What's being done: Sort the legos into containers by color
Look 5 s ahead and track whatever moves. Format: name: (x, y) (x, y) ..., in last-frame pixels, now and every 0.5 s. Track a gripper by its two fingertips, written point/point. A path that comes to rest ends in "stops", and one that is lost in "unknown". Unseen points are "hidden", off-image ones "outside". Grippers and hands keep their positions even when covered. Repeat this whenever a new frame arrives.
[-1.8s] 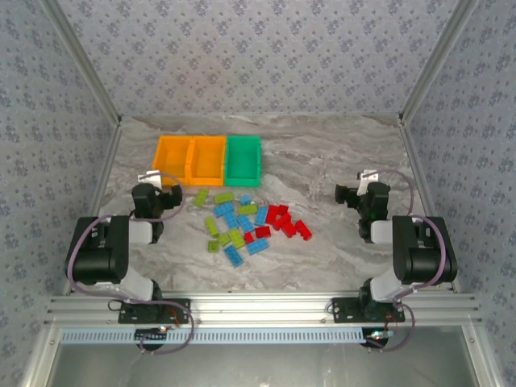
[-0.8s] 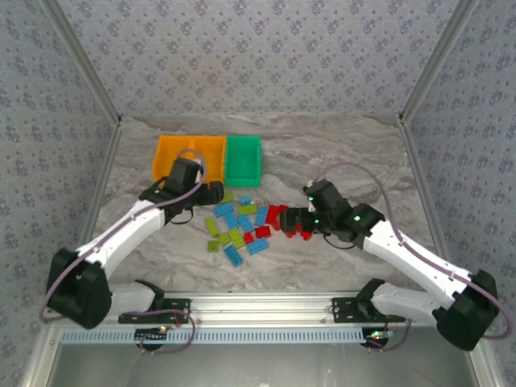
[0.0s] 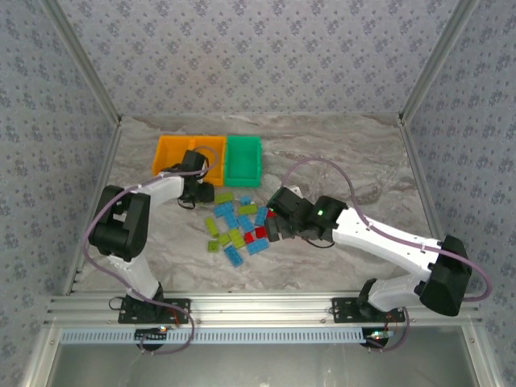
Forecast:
robot's left gripper: (195, 197)/(208, 197) (197, 200)/(204, 199) (170, 158)/(177, 156) (168, 161)/(180, 156) (183, 166)/(197, 162) (202, 231)/(215, 226) (206, 234)/(216, 230) (202, 220)/(208, 218) (171, 157)/(176, 154) (168, 155)/(176, 151) (207, 171)/(219, 173)
robot's right gripper: (274, 228)/(304, 220) (263, 222)/(293, 215) (247, 206)/(276, 201) (253, 209)/(282, 203) (256, 211)/(286, 206) (252, 214)/(281, 209) (254, 215)/(284, 210) (243, 220)/(272, 213) (248, 222)/(275, 213) (262, 223)/(290, 216) (297, 211)/(326, 213)

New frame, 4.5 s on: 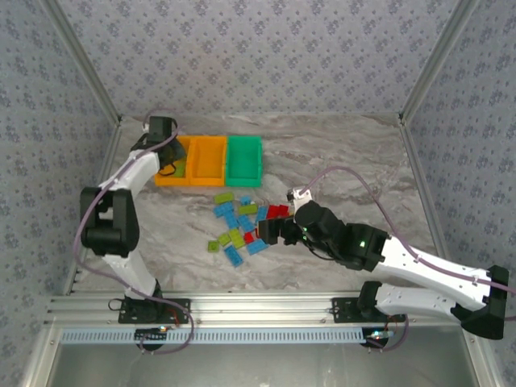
long red lego brick: hidden (303, 230) (303, 230) hidden (254, 165) (238, 156) (240, 162) (243, 168) hidden (243, 168) hidden
robot's left gripper: (168, 155)/(176, 151) (207, 172)/(220, 174) (222, 221)/(236, 247) (222, 224)/(235, 252) (195, 204)/(218, 229) (192, 201)/(216, 224) (182, 198)/(211, 213) (212, 202)/(237, 195) (239, 198)/(256, 193) (241, 202)/(249, 200) (209, 149)/(217, 145)
robot's right gripper: (262, 222)/(290, 216) (298, 211)/(326, 214) (299, 236)/(316, 236) (304, 232)/(310, 232) (254, 176)/(260, 175) (237, 162)/(245, 160) (241, 158)/(252, 156) (278, 212)/(305, 199) (292, 227)/(320, 216) stops

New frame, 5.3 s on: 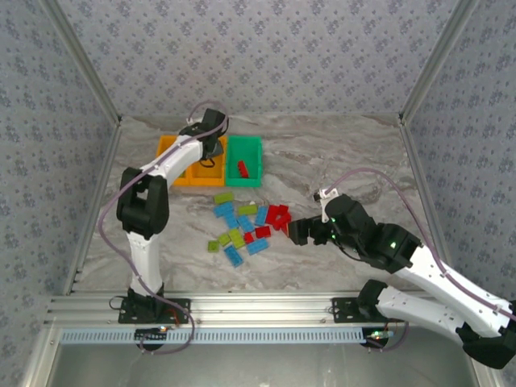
red lego brick: (288, 229) (288, 229) hidden hidden hidden hidden (252, 164) stops
robot's left gripper: (199, 153)/(209, 149) (203, 159)/(219, 155) (221, 218)/(237, 241) (220, 228)/(232, 259) (201, 208)/(222, 235) (182, 199)/(210, 217) (178, 203)/(208, 210) (203, 210)/(230, 199) (210, 215)/(232, 205) (215, 212)/(229, 205) (193, 155)/(207, 145)
robot's right gripper: (291, 225)/(320, 217) (296, 225)/(326, 221) (283, 235)/(303, 230) (287, 233)/(296, 230) (260, 173)/(268, 170) (240, 161)/(251, 157) (248, 160)/(265, 154) (269, 220)/(296, 205) (275, 223)/(303, 209) (273, 224)/(301, 211) (271, 222)/(298, 209)

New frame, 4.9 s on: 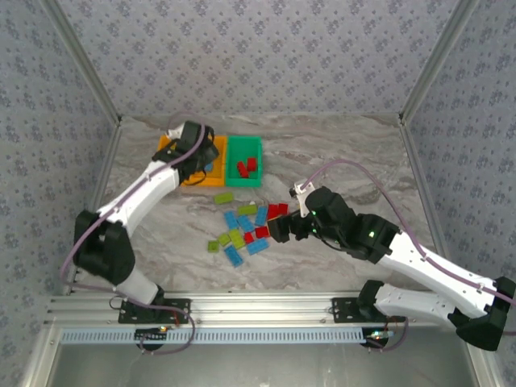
long red lego brick: hidden (285, 223) (285, 223) (286, 222) (286, 222) (267, 191) hidden (235, 169) (235, 169) hidden hidden
robot's left gripper: (195, 161)/(209, 151) (198, 158)/(214, 147) (190, 158)/(211, 149) (195, 209)/(215, 225) (206, 221)/(223, 247) (216, 227)/(226, 259) (186, 209)/(212, 226) (176, 207)/(205, 218) (182, 209)/(211, 201) (211, 202)/(236, 194) (214, 200)/(232, 195)
robot's right gripper: (271, 222)/(298, 209) (275, 223)/(303, 211) (290, 209)/(318, 210) (280, 221)/(299, 225) (283, 222)/(291, 224) (268, 197)/(275, 196) (238, 154)/(244, 153) (236, 155)/(250, 152) (255, 202)/(280, 188) (266, 234)/(293, 218) (268, 232)/(296, 217)

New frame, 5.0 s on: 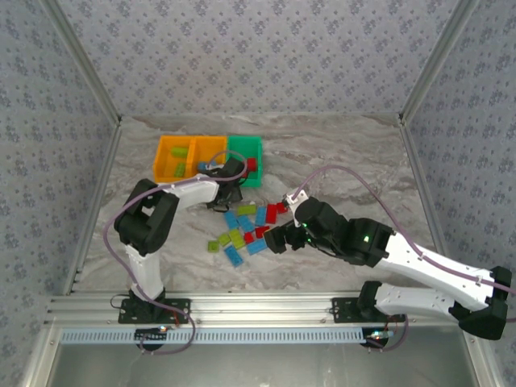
small red lego brick: (281, 207) (281, 207) (281, 207) (281, 207) hidden hidden hidden hidden hidden (250, 156) (249, 156)
robot's left gripper: (215, 200)/(232, 195) (208, 192)/(223, 187) (162, 153)/(176, 143) (161, 152)/(180, 139) (192, 189)/(217, 203) (214, 238)/(221, 267) (215, 239)/(222, 270) (214, 234)/(222, 267) (183, 207)/(208, 226) (170, 203)/(199, 211) (181, 216)/(207, 213)
robot's right gripper: (268, 232)/(296, 217) (267, 231)/(294, 216) (266, 230)/(294, 216) (270, 228)/(298, 215) (268, 226)/(292, 221) (282, 213)/(296, 212) (279, 208)/(289, 207) (274, 196)/(283, 195) (241, 149)/(249, 148) (242, 149)/(257, 145) (257, 234)/(281, 218)

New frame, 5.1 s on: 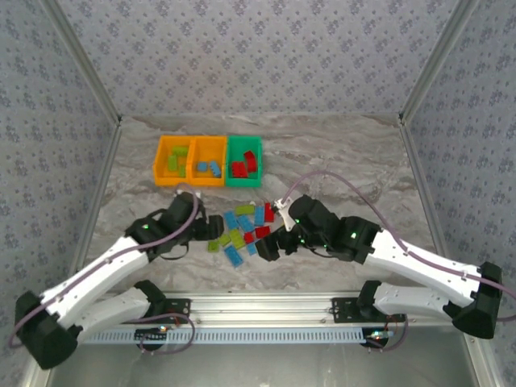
small lime green lego brick: (213, 246) hidden hidden hidden hidden (172, 157) stops
robot's left gripper: (193, 225)/(217, 223) (206, 245)/(219, 243) (211, 244)/(219, 243) (197, 205)/(204, 204) (165, 152)/(172, 148) (165, 148)/(178, 141) (217, 211)/(230, 228) (223, 234)/(231, 259) (223, 234)/(231, 260) (221, 233)/(228, 267) (198, 208)/(218, 235)
robot's right gripper: (258, 244)/(282, 228) (252, 247)/(276, 231) (249, 244)/(273, 228) (245, 239)/(270, 223) (253, 231)/(279, 216) (265, 225)/(293, 216) (269, 217)/(295, 217) (264, 205)/(282, 207) (266, 206)/(275, 208) (277, 201)/(285, 201) (241, 139)/(248, 139)

